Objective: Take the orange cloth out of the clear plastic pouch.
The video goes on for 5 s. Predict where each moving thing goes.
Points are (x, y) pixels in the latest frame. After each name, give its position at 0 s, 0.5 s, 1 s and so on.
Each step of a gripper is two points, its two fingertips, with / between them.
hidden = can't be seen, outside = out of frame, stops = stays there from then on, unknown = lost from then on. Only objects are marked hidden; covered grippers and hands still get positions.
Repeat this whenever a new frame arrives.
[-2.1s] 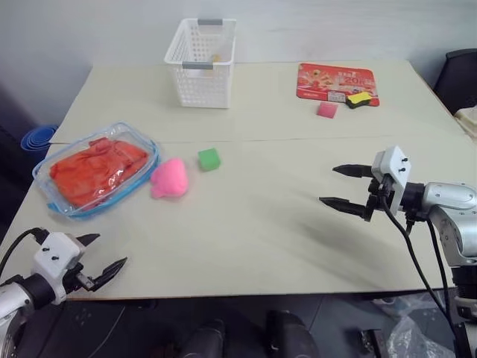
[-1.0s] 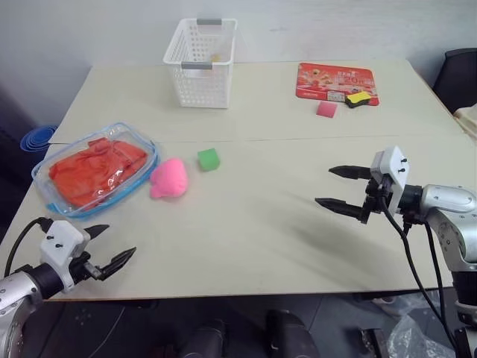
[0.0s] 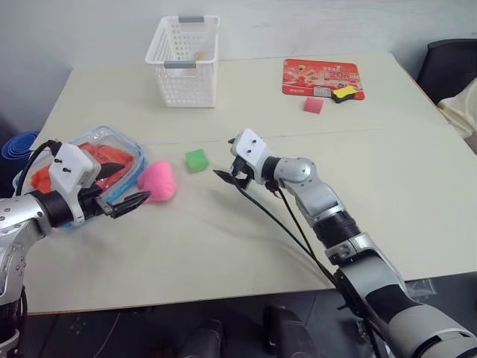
green foam cube: (197, 160) (199, 159) (202, 158) (198, 152) (135, 182) (52, 245) (41, 257) (43, 253) (40, 257) stops
pink plush keychain: (157, 181) (160, 181) (162, 181) (162, 181) (140, 194) (115, 212) (115, 212) (115, 212) (112, 213) (109, 214) (137, 214)
clear plastic pouch with blue trim: (81, 176) (83, 173) (86, 170) (84, 171) (81, 172) (88, 169) (88, 169) (89, 168) (85, 167) (82, 166) (123, 162)
orange cloth: (82, 177) (84, 174) (86, 172) (84, 172) (82, 173) (89, 169) (88, 169) (90, 167) (87, 166) (85, 165) (124, 163)
left gripper: (125, 166)/(151, 192) (163, 154)/(181, 178) (197, 147)/(206, 170) (194, 146)/(202, 164) (129, 183)/(141, 190) (43, 247)/(66, 251) (28, 253)/(60, 260) (8, 224)/(33, 234) (29, 209)/(44, 216) (49, 195)/(56, 199) (99, 186)/(102, 189)
right gripper: (228, 141)/(212, 170) (261, 157)/(247, 190) (295, 173)/(280, 210) (294, 175)/(281, 213) (282, 179)/(274, 218) (269, 182)/(268, 221) (264, 185)/(265, 225) (265, 184)/(266, 224) (268, 182)/(268, 223) (272, 181)/(269, 221) (281, 179)/(278, 219)

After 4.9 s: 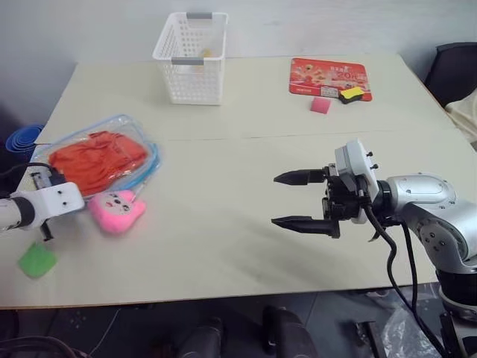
pink plush keychain: (116, 211) (223, 227) (247, 253) (249, 253) (250, 253) (251, 254) (253, 253) (251, 253) (159, 241) (156, 238) (154, 236)
clear plastic pouch with blue trim: (95, 160) (233, 170) (253, 186) (254, 187) (254, 188) (253, 188) (254, 188) (252, 186) (267, 185) (264, 189) (261, 192)
orange cloth: (97, 162) (231, 169) (250, 183) (251, 183) (251, 183) (250, 183) (252, 183) (251, 183) (264, 183) (261, 186) (258, 190)
left gripper: (75, 185)/(78, 188) (198, 191)/(198, 195) (227, 209)/(227, 213) (238, 216)/(233, 230) (248, 223)/(239, 247) (260, 236)/(247, 266) (252, 242)/(249, 252) (248, 243)/(246, 252) (148, 232)/(155, 242) (170, 212)/(174, 233) (192, 192)/(192, 225)
right gripper: (274, 180)/(271, 220) (310, 177)/(304, 217) (340, 191)/(329, 229) (336, 192)/(327, 230) (333, 193)/(326, 231) (326, 192)/(321, 229) (305, 189)/(304, 219) (305, 208)/(307, 213) (317, 212)/(320, 216) (321, 207)/(318, 225) (324, 202)/(315, 234)

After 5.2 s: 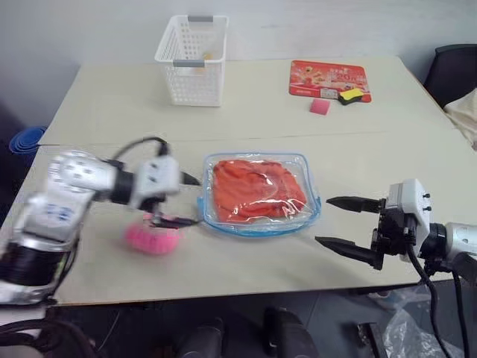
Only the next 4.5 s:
pink plush keychain: (153, 235) (154, 234) (160, 232) (167, 231) (173, 230) (182, 227) (193, 224) (201, 221) (198, 227) (193, 236)
clear plastic pouch with blue trim: (259, 194) (260, 193) (268, 190) (271, 186) (274, 182) (273, 181) (275, 180) (277, 177) (263, 174) (246, 179)
orange cloth: (256, 191) (257, 190) (264, 186) (268, 182) (270, 179) (266, 177) (271, 178) (283, 202) (328, 226) (389, 214)
left gripper: (200, 183)/(200, 222) (233, 202)/(226, 229) (241, 211)/(239, 219) (248, 204)/(247, 208) (254, 193)/(254, 197) (261, 188)/(261, 192) (265, 178)/(265, 182) (256, 172)/(257, 175) (236, 191)/(237, 194) (227, 207)/(227, 210)
right gripper: (326, 201)/(315, 238) (316, 209)/(303, 243) (313, 212)/(299, 247) (301, 206)/(290, 233) (288, 198)/(278, 216) (276, 180)/(266, 204) (270, 179)/(264, 196) (281, 212)/(281, 215) (335, 237)/(335, 240) (392, 226)/(392, 230)

